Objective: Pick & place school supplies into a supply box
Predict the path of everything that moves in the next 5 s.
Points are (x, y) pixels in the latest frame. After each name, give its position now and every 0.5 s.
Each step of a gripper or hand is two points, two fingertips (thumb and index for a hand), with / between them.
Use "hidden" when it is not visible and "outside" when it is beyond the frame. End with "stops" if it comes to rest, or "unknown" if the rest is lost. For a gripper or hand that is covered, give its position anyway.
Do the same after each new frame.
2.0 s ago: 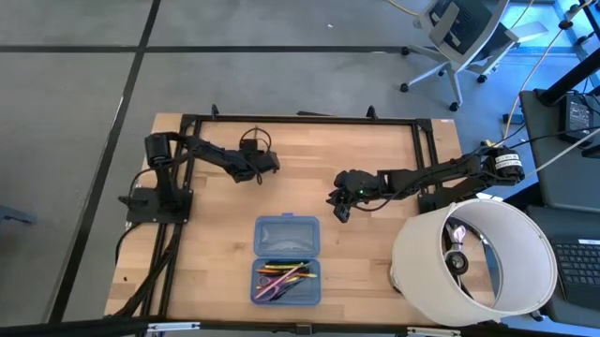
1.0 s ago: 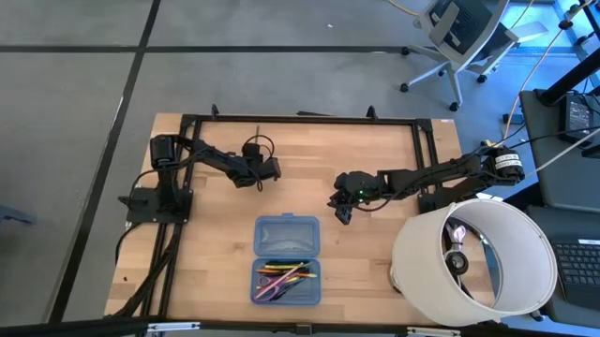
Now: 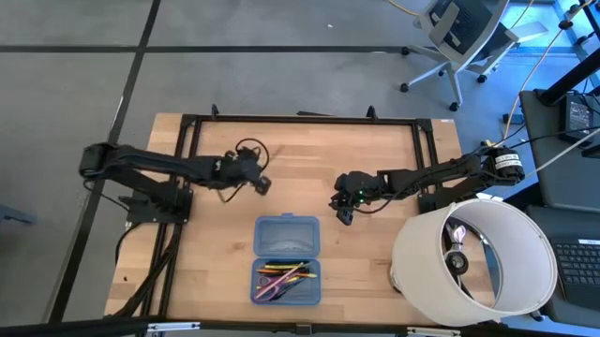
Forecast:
blue plastic supply box: (286, 260) (286, 260) (286, 260) (286, 260) (286, 260) (286, 259) (285, 258) (282, 255) (278, 254) (273, 255) (272, 255)
gray pencil: (215, 181) (236, 216) (260, 272) (275, 284) (284, 286) (290, 279) (290, 274) (287, 275) (284, 277) (281, 279) (277, 281)
robot's left gripper: (262, 168)/(262, 168) (268, 226)/(268, 227) (268, 276)/(268, 277) (268, 286)/(268, 287) (268, 283)/(268, 287) (273, 277)/(273, 279) (271, 278)/(271, 279) (270, 278)/(270, 279) (267, 278)/(267, 279) (264, 279)/(264, 280) (262, 280)/(262, 282)
robot's right gripper: (329, 205)/(331, 200) (329, 205)/(331, 200) (328, 202)/(331, 197) (328, 203)/(331, 197) (326, 220)/(328, 214) (327, 242)/(328, 236) (316, 242)/(316, 235) (309, 235)/(309, 228) (305, 234)/(305, 227) (303, 235)/(302, 227) (303, 244)/(302, 235)

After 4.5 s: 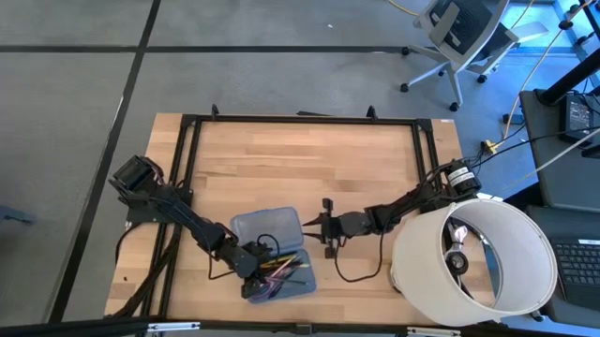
gray pencil: (281, 279) (277, 281) (273, 283) (271, 284) (271, 284) (271, 284) (271, 284) (271, 284) (271, 284) (270, 283) (269, 279)
robot's left gripper: (264, 279)/(264, 280) (262, 280)/(262, 282) (256, 275)/(257, 278) (250, 283)/(250, 286) (249, 289)/(249, 289) (251, 290)/(251, 290) (252, 284)/(252, 293) (247, 289)/(247, 302) (253, 298)/(252, 308) (249, 296)/(249, 303) (247, 296)/(247, 296)

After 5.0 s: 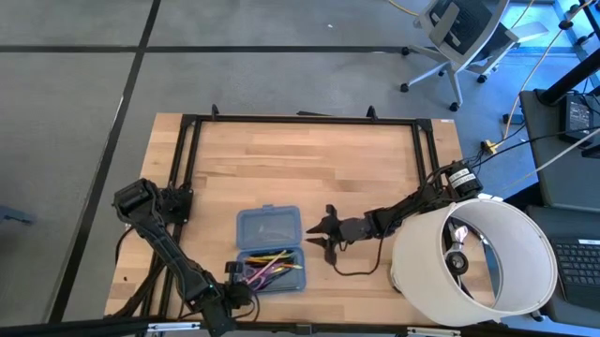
blue plastic supply box: (270, 250) (273, 249) (277, 248) (277, 252) (277, 259) (277, 265) stops
robot's left gripper: (247, 296)/(247, 296) (249, 294)/(249, 294) (252, 291)/(252, 291) (252, 291)/(252, 291) (252, 291)/(252, 291) (253, 289)/(253, 290) (253, 289)/(253, 290) (256, 286)/(255, 288) (256, 284)/(254, 296) (243, 311)/(240, 323) (235, 319)/(232, 332)
robot's right gripper: (304, 240)/(305, 232) (313, 234)/(315, 228) (313, 231)/(314, 224) (302, 226)/(302, 219) (297, 225)/(298, 218) (291, 242)/(289, 234) (286, 247)/(284, 239) (286, 247)/(284, 239) (286, 247)/(284, 239) (287, 250)/(284, 242) (294, 269)/(291, 261)

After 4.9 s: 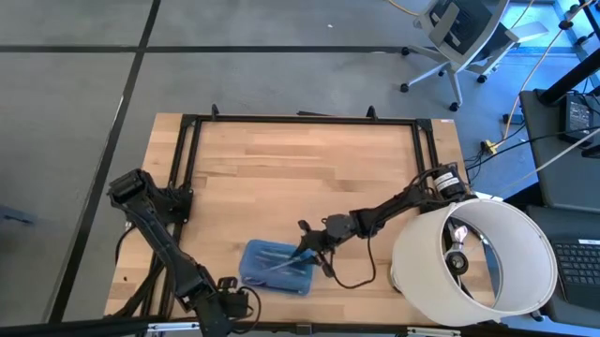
robot's left gripper: (235, 318)/(233, 331) (261, 287)/(260, 300) (254, 268)/(255, 279) (253, 272)/(255, 283) (256, 270)/(257, 281) (259, 277)/(260, 288) (256, 272)/(258, 282) (256, 272)/(257, 282) (254, 270)/(256, 280) (254, 271)/(255, 281) (251, 244)/(253, 254)
robot's right gripper: (293, 265)/(289, 258) (298, 271)/(294, 263) (300, 271)/(297, 263) (298, 262)/(295, 254) (301, 262)/(298, 255) (301, 259)/(297, 252) (301, 261)/(298, 254) (301, 261)/(297, 254) (297, 262)/(293, 254) (294, 256)/(290, 248) (300, 247)/(296, 240)

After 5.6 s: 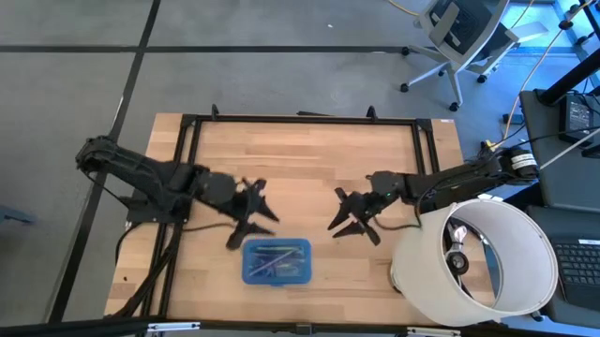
robot's left gripper: (279, 223)/(275, 235) (281, 183)/(279, 194) (254, 164)/(254, 174) (228, 165)/(228, 174) (235, 170)/(235, 178) stops
robot's right gripper: (332, 238)/(327, 231) (352, 222)/(347, 216) (356, 214)/(351, 206) (351, 189)/(348, 182) (350, 175)/(347, 169) (362, 177)/(360, 171) (372, 172)/(370, 166) (386, 160)/(385, 154) (382, 160)/(383, 155) stops

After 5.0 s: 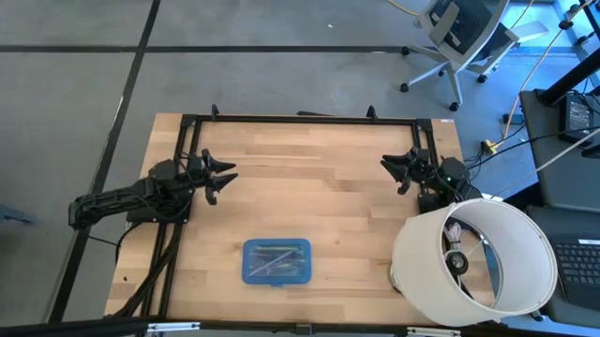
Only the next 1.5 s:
human hand: outside outside (595, 303)/(580, 295) (589, 294)/(572, 285)

